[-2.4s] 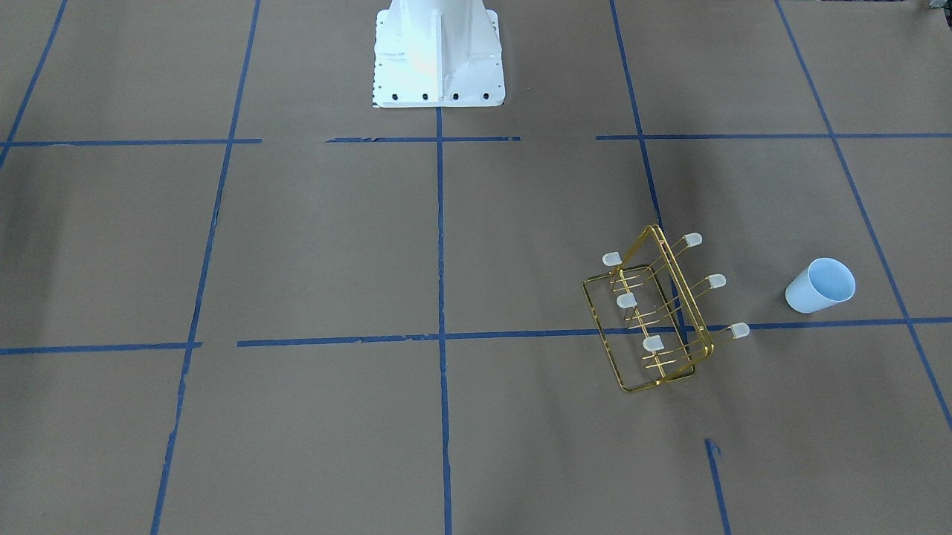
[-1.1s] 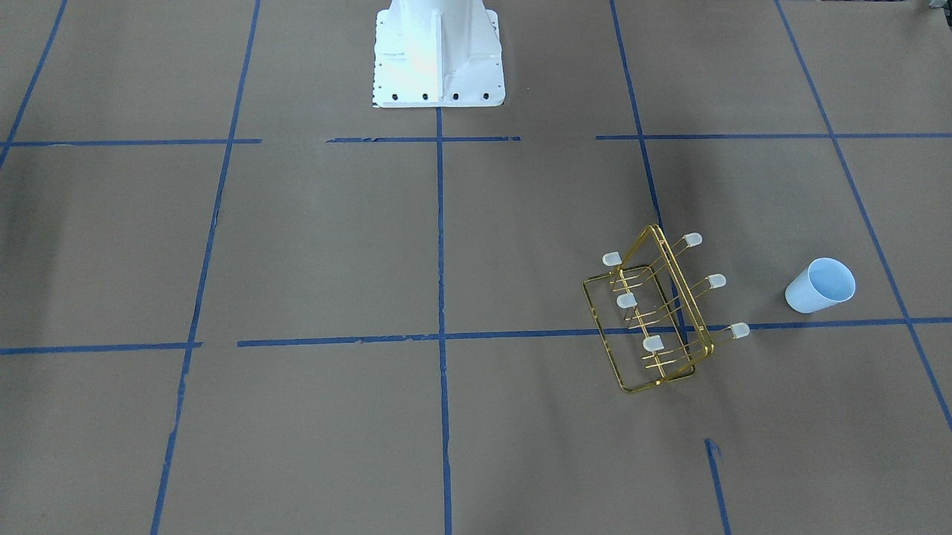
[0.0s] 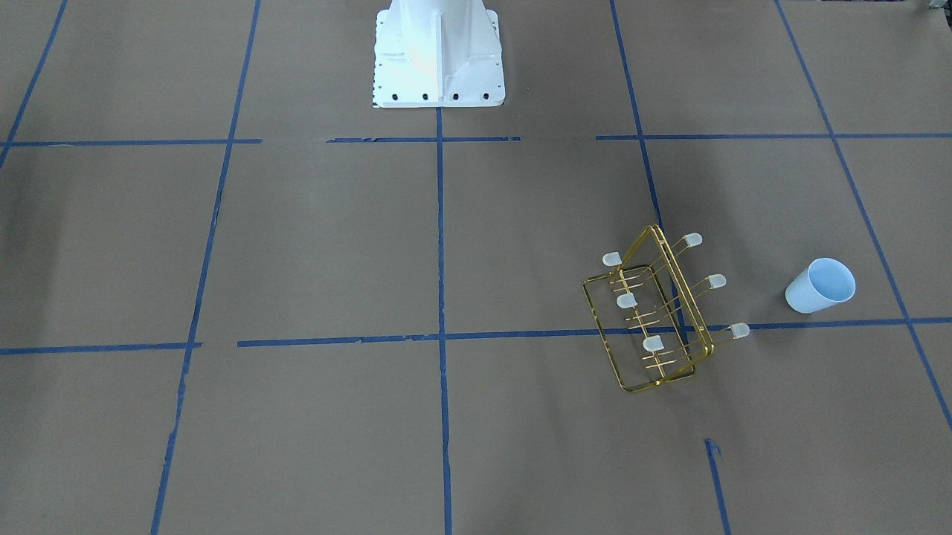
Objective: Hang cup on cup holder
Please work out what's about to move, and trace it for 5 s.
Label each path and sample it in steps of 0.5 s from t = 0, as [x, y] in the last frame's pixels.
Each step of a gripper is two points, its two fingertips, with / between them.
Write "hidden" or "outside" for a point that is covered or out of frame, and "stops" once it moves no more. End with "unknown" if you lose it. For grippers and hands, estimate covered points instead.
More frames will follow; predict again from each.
robot's left gripper: outside outside/[936, 273] [907, 263]/[848, 263] [867, 243]/[816, 246] [850, 233]/[808, 239] [833, 234]/[787, 242] [857, 241]/[810, 252] [847, 254]/[801, 266] [851, 269]/[805, 282] [854, 287]/[809, 301] [856, 305]/[810, 319]

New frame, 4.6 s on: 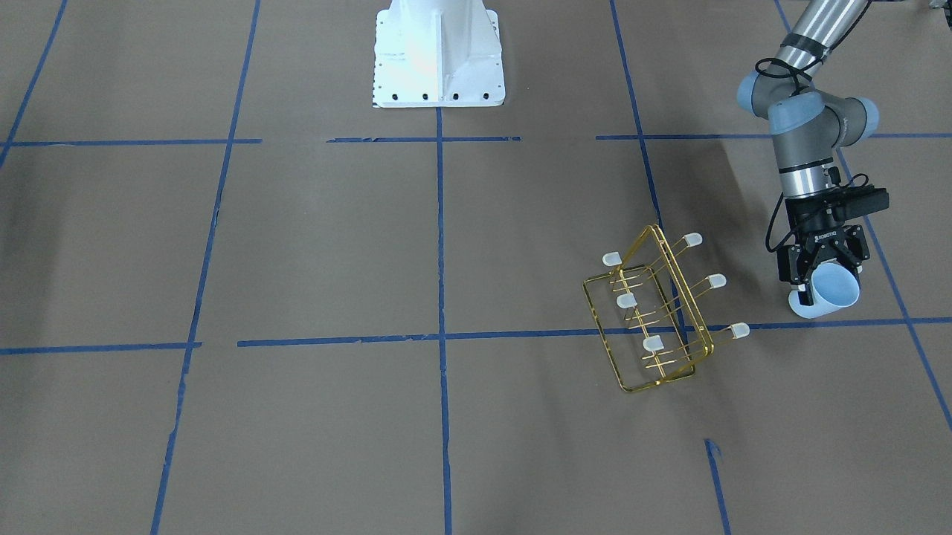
light blue cup: [824, 291] [828, 295] [831, 298] [831, 299] [828, 298] [828, 297] [828, 297] [830, 294] [832, 287] [834, 281] [841, 255]
robot's left gripper: [855, 292]/[810, 306] [855, 308]/[809, 322] [854, 310]/[809, 324] [845, 308]/[800, 322] [837, 308]/[794, 320] [831, 309]/[789, 319] [832, 311]/[794, 321] [834, 312]/[797, 321] [830, 312]/[797, 321] [832, 305]/[799, 311] [853, 276]/[813, 281]

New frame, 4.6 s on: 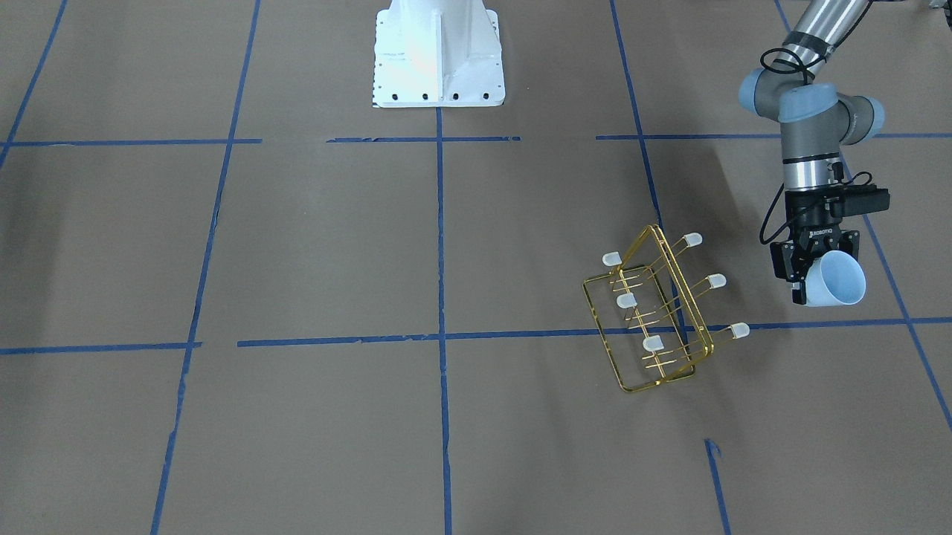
light blue cup: [835, 279] [842, 248] [844, 223] [840, 215] [858, 210] [870, 204] [862, 192] [835, 188] [795, 189] [769, 200] [749, 212]
robot's left gripper: [836, 299]/[803, 305] [857, 269]/[814, 273] [868, 249]/[814, 252] [869, 241]/[813, 244] [910, 234]/[856, 245] [921, 213]/[881, 231] [905, 193]/[883, 214] [881, 177]/[880, 195] [817, 186]/[828, 199] [784, 201]/[799, 214] [763, 213]/[779, 225]

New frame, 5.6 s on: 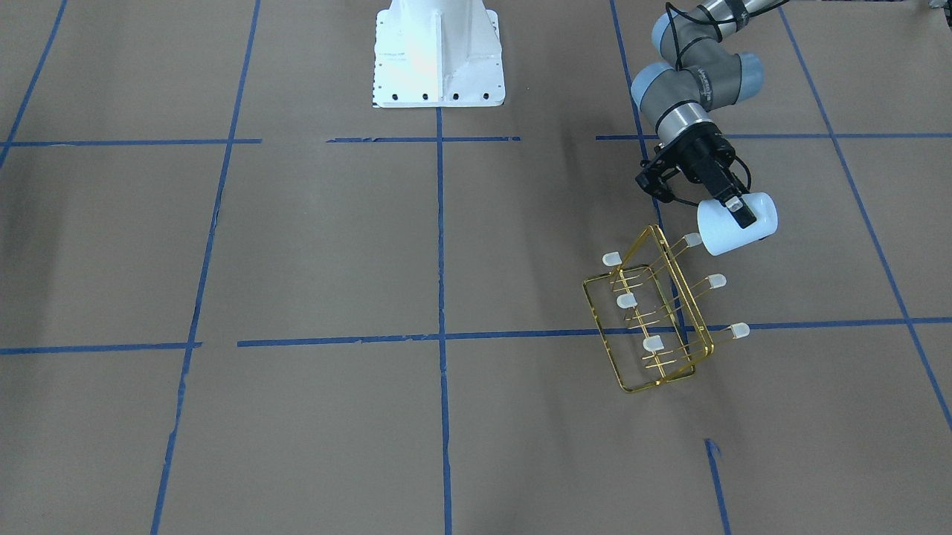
light blue cup: [736, 223] [730, 227] [724, 232] [717, 236] [708, 230] [700, 224] [697, 224] [689, 236] [681, 248] stops
robot's left gripper: [750, 225]/[766, 236] [733, 237]/[750, 247] [730, 241]/[746, 251] [730, 239]/[746, 249] [720, 234]/[737, 245] [710, 225]/[727, 238] [708, 226]/[725, 238] [702, 219]/[726, 236] [722, 205]/[740, 226] [798, 158]/[786, 197] [853, 134]/[790, 174]

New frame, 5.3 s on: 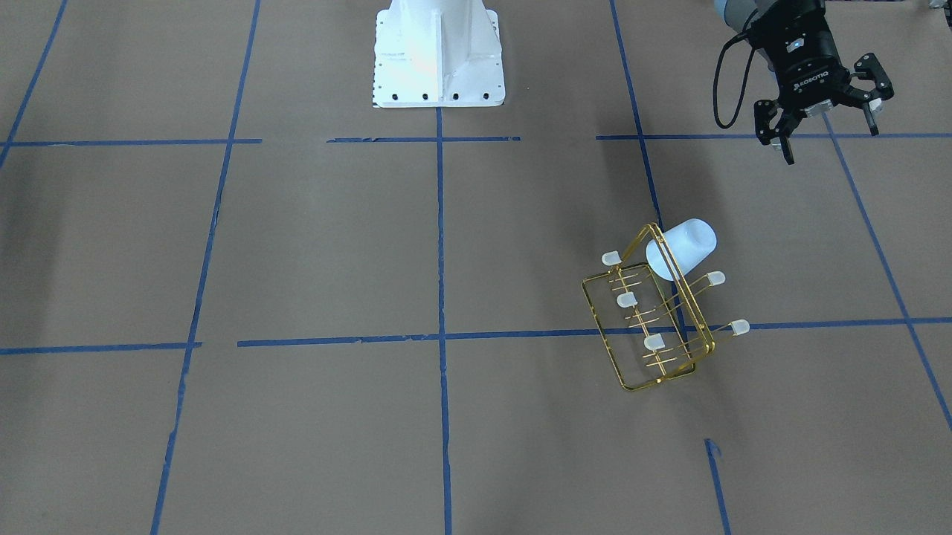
robot's left gripper: [871, 131]/[793, 160] [847, 171]/[770, 164] [836, 209]/[774, 181] [866, 215]/[811, 181] [950, 199]/[892, 173] outside/[951, 185] outside outside outside outside outside

